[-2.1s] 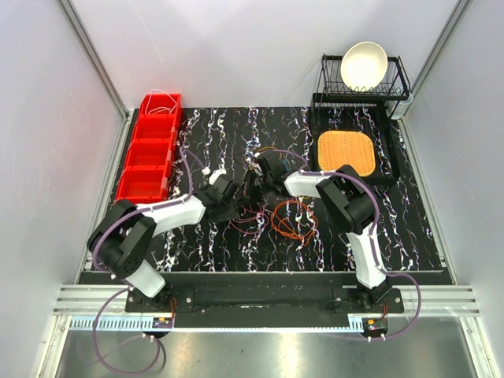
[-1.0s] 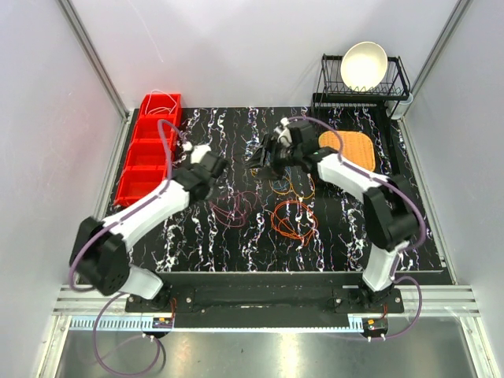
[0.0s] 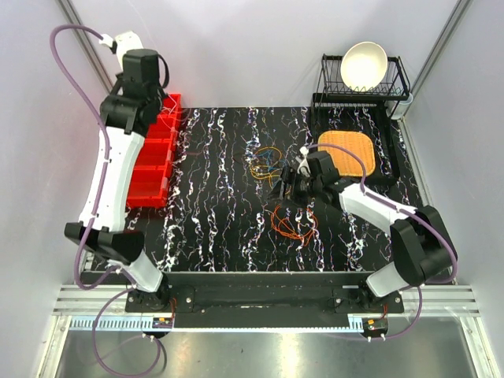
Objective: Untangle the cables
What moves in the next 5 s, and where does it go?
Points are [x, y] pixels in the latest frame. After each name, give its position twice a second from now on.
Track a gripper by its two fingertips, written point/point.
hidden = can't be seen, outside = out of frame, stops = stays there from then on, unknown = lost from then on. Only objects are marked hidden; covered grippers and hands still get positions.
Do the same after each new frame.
pink cable: [180, 130] [159, 105] [153, 101] [153, 112] [154, 120] [156, 124] [156, 127] stops
left gripper: [161, 96]/[158, 98] [149, 77]/[146, 78] [140, 72]/[137, 74] [141, 88]/[138, 89] [146, 103]/[143, 104] [148, 110]/[144, 111] [150, 117]/[147, 119] [156, 124]/[150, 127] [164, 117]/[149, 124] [174, 104]/[153, 110] [200, 132]/[182, 138]
right gripper: [270, 195]/[280, 206] [280, 214]/[290, 225] stops

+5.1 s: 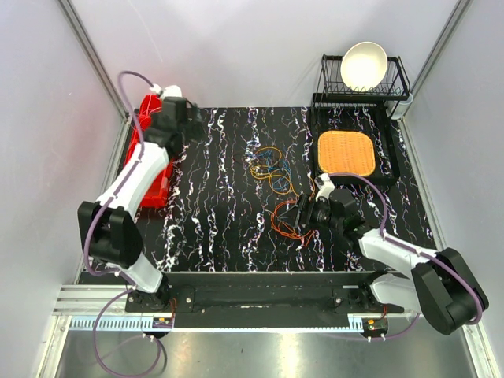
blue cable: [270, 166] [270, 166] [270, 166] [270, 166] [271, 164] [258, 132] [252, 112] [252, 120] [251, 145] [247, 123] [240, 100]
left gripper: [203, 135]/[185, 141] [234, 146]/[218, 149] [265, 156]/[251, 157] [270, 160]/[263, 161] [267, 149]/[264, 150] [245, 115]/[242, 118] [241, 100]/[239, 104] [247, 108]/[245, 111] [243, 128]/[241, 131] [239, 99]/[237, 102] [228, 70]/[226, 73]
right gripper: [281, 216]/[291, 226] [281, 216]/[291, 226] [281, 216]/[291, 227] [281, 216]/[291, 227] [281, 216]/[291, 227] [281, 216]/[291, 227] [282, 215]/[291, 226] [283, 208]/[294, 221] [276, 186]/[290, 198] [268, 185]/[281, 196] [262, 183]/[274, 193]

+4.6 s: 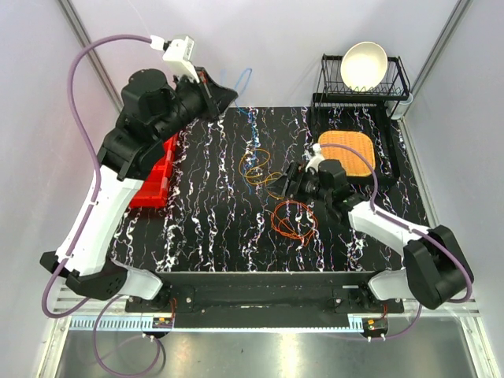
blue cable: [246, 120] [239, 96] [235, 94] [236, 92] [235, 92] [235, 92] [237, 91] [235, 94] [178, 88] [145, 97] [151, 110]
left gripper: [238, 94]/[236, 97] [226, 65]/[225, 68] [220, 55]/[218, 58] [222, 52]/[220, 56] [223, 50]/[221, 54] [223, 50]/[221, 54] [223, 50]/[221, 53] [209, 48]/[208, 51] [155, 63]/[153, 66] [127, 84]/[125, 87] [127, 90]/[125, 93]
right gripper: [267, 186]/[280, 196] [261, 182]/[273, 193] [252, 188]/[266, 198] [239, 189]/[251, 199] [240, 180]/[249, 190] [238, 179]/[247, 189] [240, 178]/[248, 187] [258, 185]/[262, 191] [290, 196]/[294, 202] [300, 204]/[303, 210] [295, 206]/[299, 213]

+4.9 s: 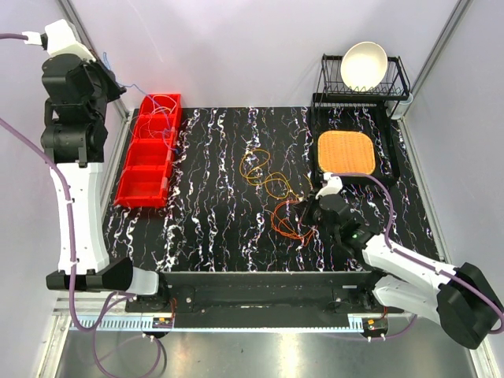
blue cable: [151, 107] [150, 115] [150, 124] [149, 136] [147, 133] [147, 130] [148, 127] [148, 126] [147, 126] [143, 118] [153, 144]
left gripper: [127, 89]/[124, 92] [129, 92]/[126, 95] [131, 95]/[129, 98] [139, 102]/[137, 106] [141, 91]/[139, 94] [140, 99]/[138, 102] [139, 110]/[137, 114] [136, 108]/[133, 111] [132, 98]/[129, 101] [124, 86]/[121, 89] [144, 126]/[142, 129]

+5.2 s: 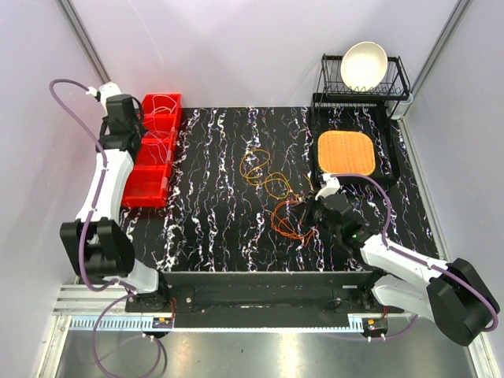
yellow cable: [272, 176] [272, 176] [272, 176] [272, 176] [272, 177] [273, 182] [275, 186] [274, 190] [263, 210] [256, 220] [256, 219]
brown cable: [257, 165] [257, 165] [257, 165] [257, 165] [260, 167] [266, 172] [268, 177] [264, 171] [244, 135] [220, 103] [184, 98]
left gripper: [148, 130]/[146, 133] [148, 136]/[146, 139] [149, 145]/[146, 150] [164, 143]/[153, 152] [201, 150]/[188, 165] [246, 180]/[234, 197] [263, 187]/[254, 196] [263, 165]/[260, 168] [241, 108]/[239, 112] [214, 82]/[213, 85] [167, 82]/[165, 86]
right gripper: [294, 206]/[298, 213] [294, 206]/[298, 213] [294, 206]/[298, 213] [293, 206]/[297, 212] [286, 187]/[290, 192] [278, 170]/[281, 173] [278, 172]/[280, 175] [273, 174]/[278, 179] [263, 187]/[273, 195] [262, 197]/[273, 207] [266, 203]/[276, 213]

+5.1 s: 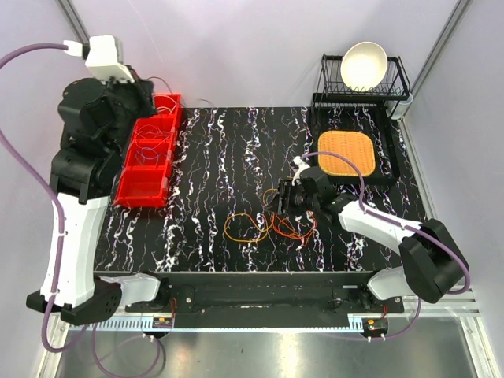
brown cable: [175, 98] [138, 94] [100, 89] [97, 92] [100, 100] [109, 120] [126, 151] [137, 168] [138, 169] [145, 180] [146, 183]
left gripper: [154, 83]/[152, 87] [124, 79]/[122, 83] [94, 75]/[91, 79] [90, 73]/[87, 77] [89, 74]/[86, 78] [99, 94]/[96, 98] [117, 130]/[114, 133] [129, 155]/[126, 158] [129, 155]/[126, 158] [139, 169]/[136, 172] [143, 169]/[139, 172]
right gripper: [267, 205]/[277, 214] [268, 209]/[278, 218] [268, 214]/[279, 222] stops

